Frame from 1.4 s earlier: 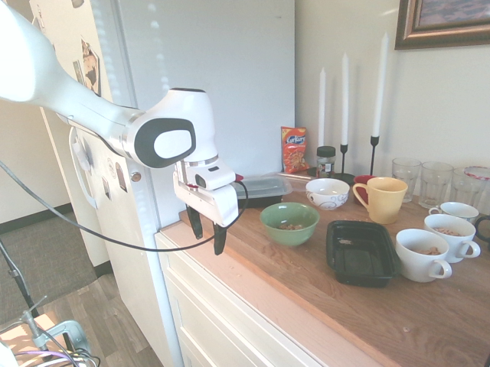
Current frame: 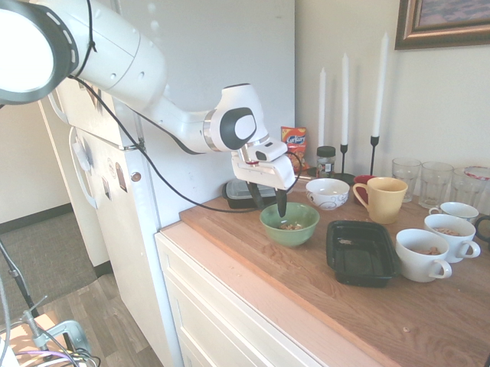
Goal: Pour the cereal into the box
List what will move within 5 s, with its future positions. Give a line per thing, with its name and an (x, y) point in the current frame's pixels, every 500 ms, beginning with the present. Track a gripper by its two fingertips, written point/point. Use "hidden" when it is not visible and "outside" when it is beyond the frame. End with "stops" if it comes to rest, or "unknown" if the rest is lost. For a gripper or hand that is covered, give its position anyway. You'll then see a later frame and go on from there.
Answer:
green bowl: (289, 224) (289, 224) (289, 224) (289, 224) (293, 224) (295, 222) (296, 212) (313, 202) (331, 200) (350, 213) (360, 219)
ring-shaped cereal: (291, 230) (291, 230) (291, 230) (291, 230) (292, 229) (292, 228) (290, 219) (308, 210) (326, 208) (345, 222) (359, 240)
gripper: (281, 213)/(261, 206) (288, 219)/(269, 211) (286, 228)/(267, 218) (282, 232)/(269, 225) (279, 225)/(275, 223) (279, 219)/(276, 217) (280, 204)/(277, 203) (296, 180)/(294, 179) (317, 185)/(315, 182) (345, 197)/(343, 193) (351, 196)/(350, 192)

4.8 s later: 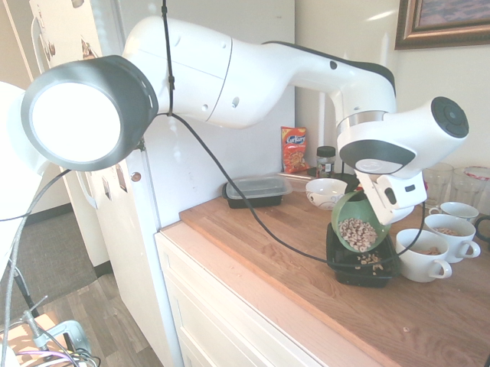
green bowl: (361, 222) (358, 215) (356, 208) (356, 206) (357, 206) (338, 202) (316, 203) (302, 210) (293, 218) (291, 221) (288, 221)
ring-shaped cereal: (358, 236) (360, 246) (362, 257) stops
gripper: (350, 198)/(348, 195) (351, 194)/(350, 190) (347, 184)/(346, 180) (345, 180)/(344, 176) (344, 184)/(342, 181) (317, 185)/(314, 184) (300, 198)/(297, 198) (281, 209)/(279, 209) (277, 219)/(275, 219) (279, 222)/(276, 223) (274, 220)/(267, 219)

